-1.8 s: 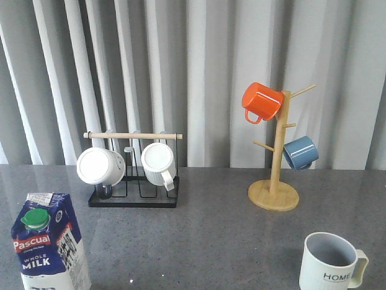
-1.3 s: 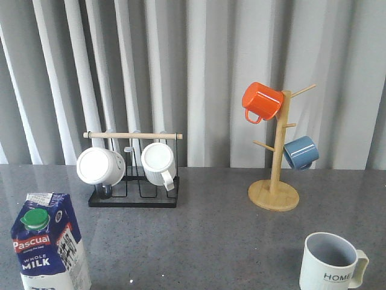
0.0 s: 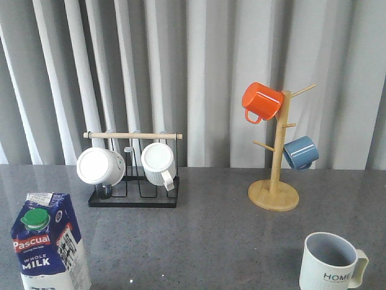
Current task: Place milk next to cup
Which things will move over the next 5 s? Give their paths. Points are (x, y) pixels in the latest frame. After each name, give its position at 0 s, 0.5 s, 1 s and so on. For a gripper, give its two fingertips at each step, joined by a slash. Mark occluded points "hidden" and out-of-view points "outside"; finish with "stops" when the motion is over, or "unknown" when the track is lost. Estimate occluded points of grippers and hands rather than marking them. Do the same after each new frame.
white HOME mug: (332, 263) (332, 263) (332, 263) (332, 263) (332, 263) (332, 263) (332, 263) (332, 263) (332, 263) (327, 262) (314, 260)
robot's right gripper: outside outside outside outside outside outside outside outside outside (381, 279)/outside (367, 272)/(369, 272)

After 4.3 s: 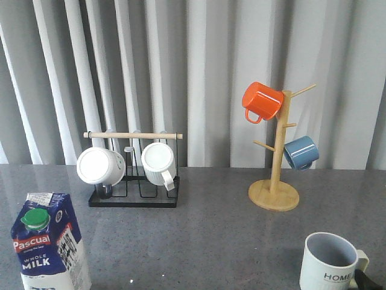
white HOME mug: (332, 263) (319, 261) (291, 259) (245, 260) (226, 266) (224, 269) (226, 269) stops
robot's right gripper: (385, 282)/outside (376, 274)/(379, 273) (325, 255)/(326, 255) (286, 283)/(288, 283) (269, 279)/(271, 279) (266, 284)/(271, 284) outside (305, 251)/(322, 245) outside outside outside

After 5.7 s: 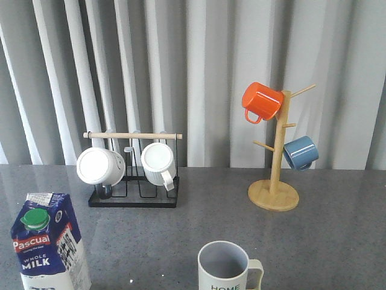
blue and white milk carton: (51, 245) (51, 245) (51, 245) (51, 244) (52, 243) (49, 241) (56, 228) (133, 227) (158, 240) (167, 241) (167, 244)
robot's left gripper: outside outside/(28, 203) (29, 224)/(67, 222) (36, 237)/(72, 234) (42, 235)/(65, 233) (41, 233)/(65, 232) (32, 213)/(62, 209) (136, 212)/(166, 212) (149, 226)/(178, 222) (157, 234)/(186, 231) (157, 240)/(185, 237)

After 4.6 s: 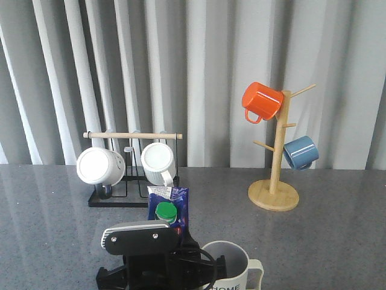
robot's left gripper: (157, 234)/(186, 232) (157, 240)/(185, 237) (155, 241)/(183, 238) (158, 242)/(185, 240) (149, 248)/(195, 246) (126, 168)/(176, 166) (108, 111)/(108, 111) (129, 66)/(129, 66) (151, 211)/(151, 211) outside outside

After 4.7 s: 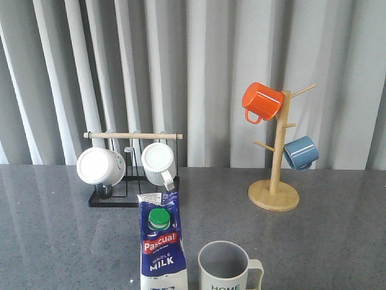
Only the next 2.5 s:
robot's right gripper: outside outside outside outside (306, 132)/(306, 132) outside

